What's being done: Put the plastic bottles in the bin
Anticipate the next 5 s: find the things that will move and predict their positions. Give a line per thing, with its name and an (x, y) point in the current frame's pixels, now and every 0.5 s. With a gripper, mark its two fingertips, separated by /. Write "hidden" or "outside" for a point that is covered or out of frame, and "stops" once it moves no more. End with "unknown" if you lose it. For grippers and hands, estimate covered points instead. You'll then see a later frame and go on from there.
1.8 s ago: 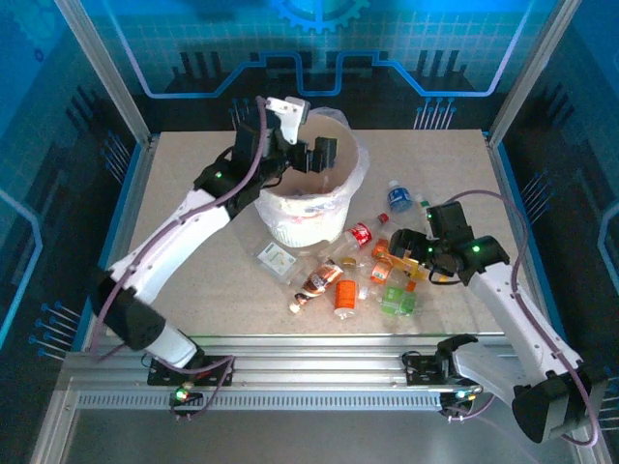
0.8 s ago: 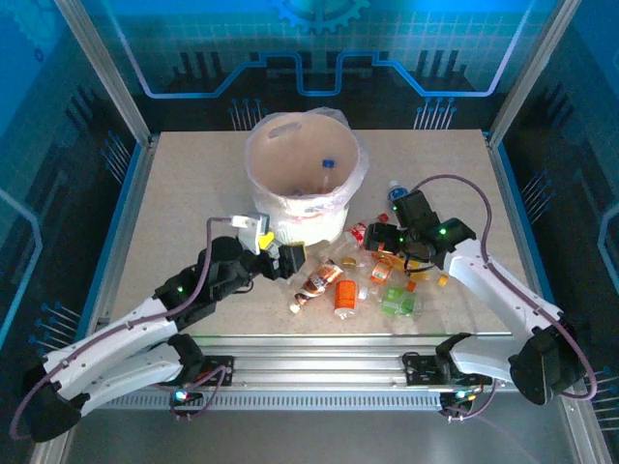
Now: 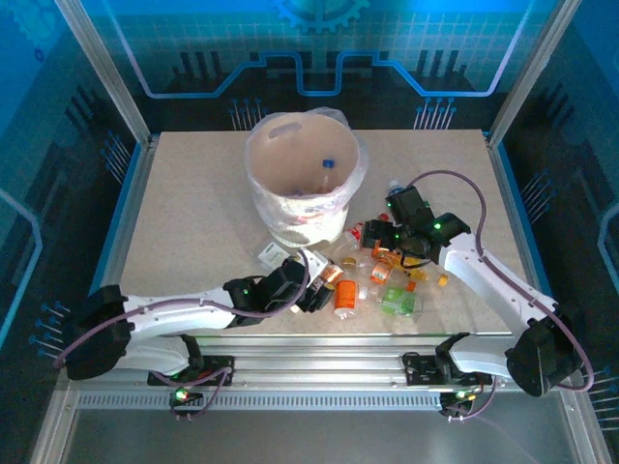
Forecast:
brown-label coffee bottle: (316, 284) (316, 284) (316, 283) (318, 279) (323, 261) (328, 221) (334, 182) (320, 166) (300, 157) (294, 159) (298, 169)
robot's left gripper: (306, 266)/(328, 286) (311, 266)/(333, 284) (315, 266)/(331, 279) (317, 264)/(330, 274) (322, 260)/(334, 270) (326, 251)/(336, 262) (331, 191)/(341, 203) (305, 108)/(318, 113) (289, 134)/(302, 136) (271, 141)/(297, 143) (245, 137)/(285, 137)
robot's right gripper: (369, 238)/(403, 244) (370, 238)/(405, 245) (371, 238)/(406, 244) (372, 237)/(407, 244) (374, 236)/(410, 243) (382, 238)/(418, 245) (385, 238)/(422, 245) (370, 256)/(407, 260) (345, 288)/(380, 286) (337, 295)/(368, 293) (334, 299)/(361, 295)

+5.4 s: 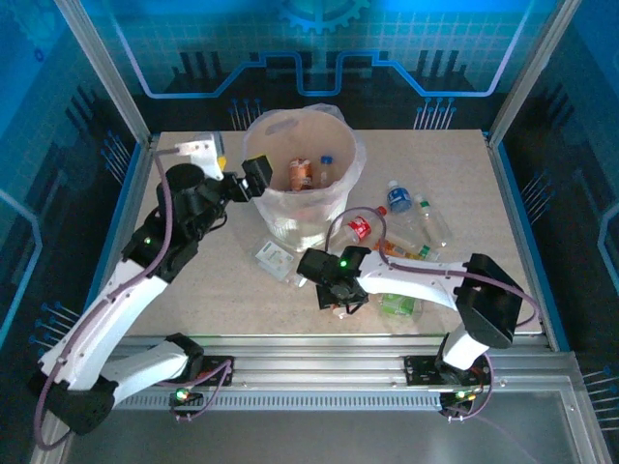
orange-label bottle with gold cap: (342, 288) (336, 287) (335, 289) (341, 283) (369, 247) (367, 172) (322, 112) (292, 151) (292, 166) (295, 183) (298, 192)
red-label cola bottle: (352, 233) (352, 233) (348, 240) (345, 242) stops
robot's left gripper: (225, 158)/(262, 156) (212, 175)/(248, 170) (212, 181)/(248, 175) (210, 183)/(247, 177) (207, 190)/(243, 182) (206, 216)/(240, 206) (214, 241)/(244, 227) (218, 251)/(246, 235) (221, 255)/(248, 237) (228, 264)/(254, 243) (244, 271)/(269, 251)
robot's right gripper: (330, 299)/(353, 295) (324, 300)/(349, 295) (327, 303)/(351, 297) (329, 296)/(349, 292) (357, 266)/(378, 264) (380, 183)/(403, 183) (315, 130)/(335, 125) (283, 161)/(300, 154) (283, 179)/(299, 172) (278, 175)/(304, 163) (298, 159)/(334, 143)

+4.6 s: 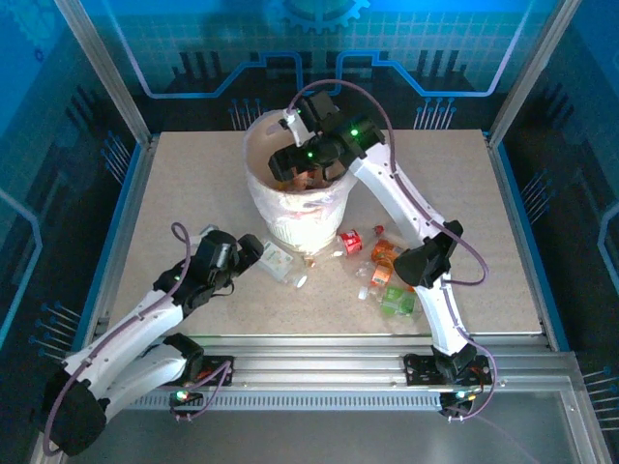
clear square bottle with white label: (280, 263) (280, 263) (280, 263) (278, 262) (267, 263) (263, 263) (264, 262) (264, 262) (263, 260) (254, 262) (234, 251)
robot's left gripper: (229, 266)/(255, 245) (249, 273)/(275, 254) (264, 274)/(293, 258) (264, 283)/(296, 271) (243, 291)/(275, 276) (242, 277)/(274, 262) (247, 267)/(278, 253) (246, 268)/(278, 255) (245, 268)/(276, 253) (242, 276)/(268, 264) (226, 263)/(251, 249)
robot's right gripper: (277, 171)/(306, 158) (316, 156)/(353, 141) (385, 182)/(428, 178) (394, 196)/(437, 195) (394, 196)/(436, 196) stops

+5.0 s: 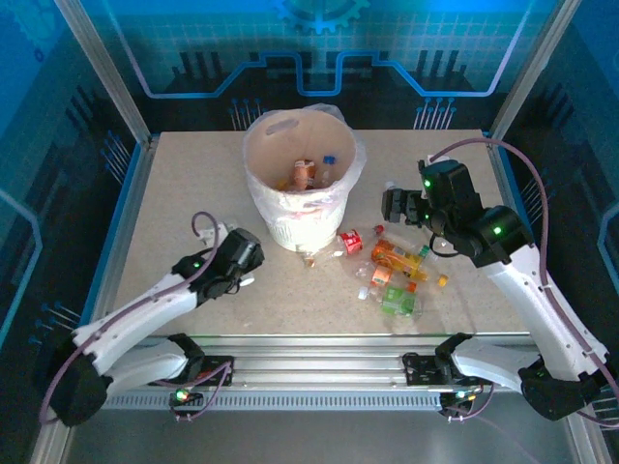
clear square bottle with white label: (234, 251) (222, 190) (287, 122) (302, 138) (298, 158) (295, 174) stops
robot's left gripper: (225, 262)/(251, 249) (214, 203)/(246, 200) (271, 127)/(301, 143) (288, 139)/(311, 156) (286, 147)/(313, 168) (279, 142)/(308, 163) (260, 148)/(296, 169) (322, 232)/(342, 272) (374, 280)/(375, 320) (396, 288)/(394, 322) (400, 290)/(398, 323)
robot's right gripper: (392, 199)/(434, 200) (393, 202)/(434, 203) (390, 204)/(431, 205) (389, 208)/(429, 209) (388, 208)/(429, 210) (387, 209)/(428, 210) (388, 212)/(428, 213) (431, 223)/(470, 235) (443, 226)/(479, 244) stops

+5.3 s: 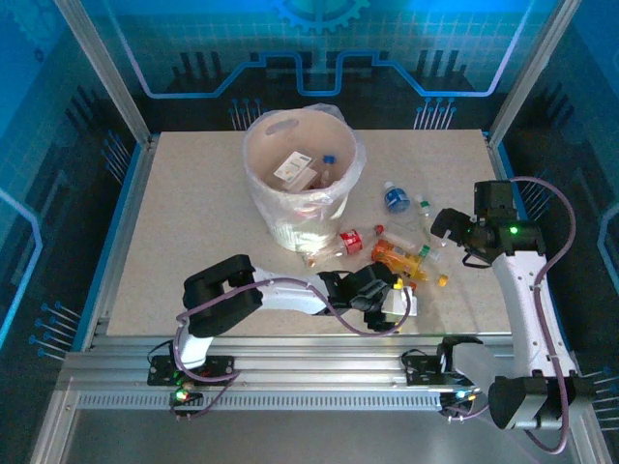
green-label bottle with white cap: (393, 301) (393, 301) (393, 303) (399, 286) (374, 239) (341, 186) (308, 132) (314, 149) (320, 164) (327, 177) (327, 177)
robot's left gripper: (401, 290)/(399, 323) (398, 291)/(397, 323) (396, 294)/(395, 316) (400, 279)/(402, 301) (384, 226)/(396, 249) (309, 132)/(331, 144) (293, 131)/(312, 140) (300, 149)/(319, 156) (293, 149)/(327, 159) (272, 144)/(310, 152) (261, 177)/(296, 182)
robot's right gripper: (442, 227)/(478, 246) (441, 228)/(476, 246) (441, 228)/(475, 247) (439, 228)/(473, 247) (433, 225)/(466, 243) (431, 227)/(464, 245) (430, 228)/(463, 245) (430, 230)/(464, 246) (415, 238)/(450, 249) (386, 265)/(420, 264) (375, 274)/(408, 268)

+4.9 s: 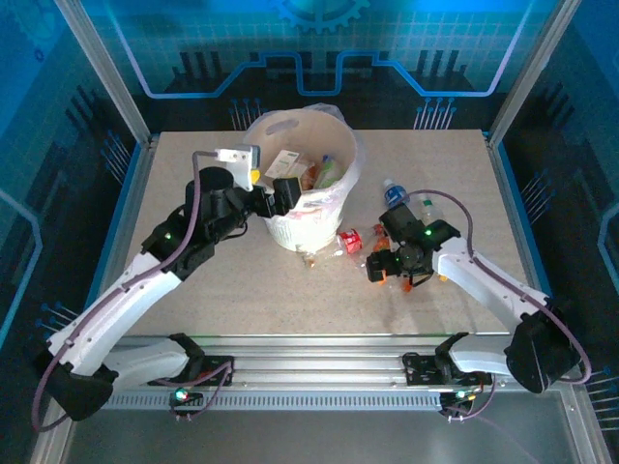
clear bottle with orange cap and label: (384, 274) (384, 274) (384, 274) (384, 274) (384, 274) (382, 275) (378, 279) (373, 287) (374, 275) (370, 218) (360, 166)
robot's left gripper: (260, 173)/(296, 178) (268, 191)/(302, 199) (268, 192)/(302, 201) (263, 193)/(297, 202) (260, 194)/(294, 202) (259, 193)/(294, 202) (261, 194)/(296, 203) (260, 194)/(295, 203) (257, 193)/(293, 201) (242, 193)/(279, 198) (238, 193)/(275, 196)
robot's right gripper: (376, 272)/(409, 267) (371, 274)/(403, 263) (367, 272)/(396, 260) (362, 275)/(390, 262) (361, 280)/(390, 267) (361, 283)/(388, 271) (361, 282)/(390, 268) (359, 289)/(385, 278) (367, 285)/(383, 279) (365, 211)/(384, 208) (324, 133)/(342, 129)

